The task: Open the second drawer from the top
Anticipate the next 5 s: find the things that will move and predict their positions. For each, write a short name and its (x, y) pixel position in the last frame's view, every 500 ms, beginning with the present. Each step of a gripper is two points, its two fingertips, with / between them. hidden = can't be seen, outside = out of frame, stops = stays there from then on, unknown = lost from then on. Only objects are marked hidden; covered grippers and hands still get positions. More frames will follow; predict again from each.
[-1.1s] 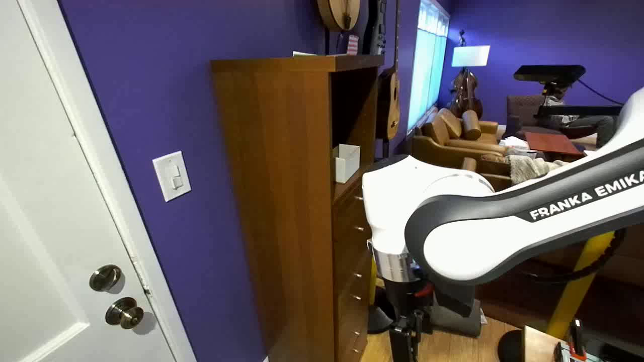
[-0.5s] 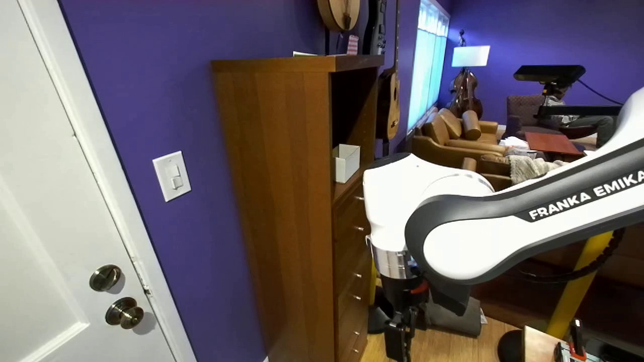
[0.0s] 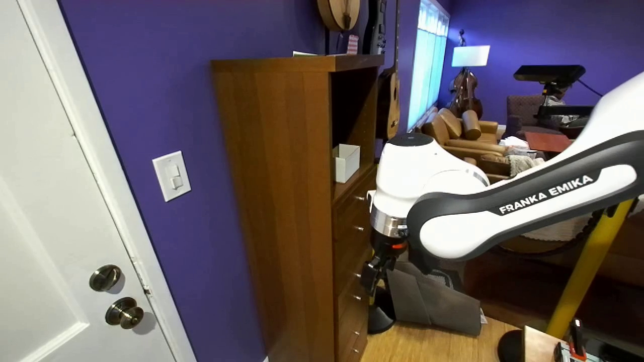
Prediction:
gripper: (389, 269)/(371, 293) (393, 248)/(378, 267) (393, 233)/(381, 251) (388, 230)/(376, 246) (385, 226)/(374, 242) (380, 221)/(371, 236) (369, 224)/(361, 236) (365, 229)/(361, 235) (363, 231)/(362, 233) (367, 231)/(366, 233) (387, 236)/(386, 239)

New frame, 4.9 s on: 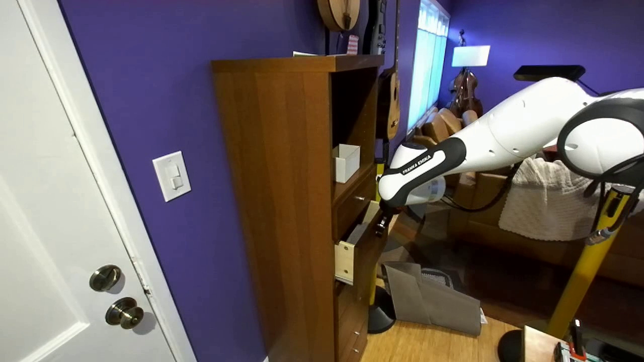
wooden drawer with metal knob: (360, 247) (373, 251) (379, 252) stops
gripper: (380, 234)/(379, 237) (406, 242)/(405, 244) (422, 246)/(421, 248) (445, 256)/(444, 264) (464, 255)/(460, 269) (454, 223)/(448, 236) (426, 203)/(419, 216) (410, 213)/(404, 227) (408, 224)/(402, 239) (414, 231)/(409, 247) (418, 232)/(413, 247)

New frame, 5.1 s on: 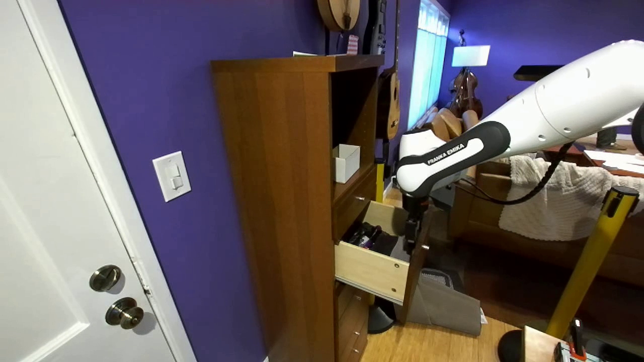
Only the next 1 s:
gripper: (419, 231)/(413, 247) (419, 230)/(413, 245) (427, 216)/(420, 229)

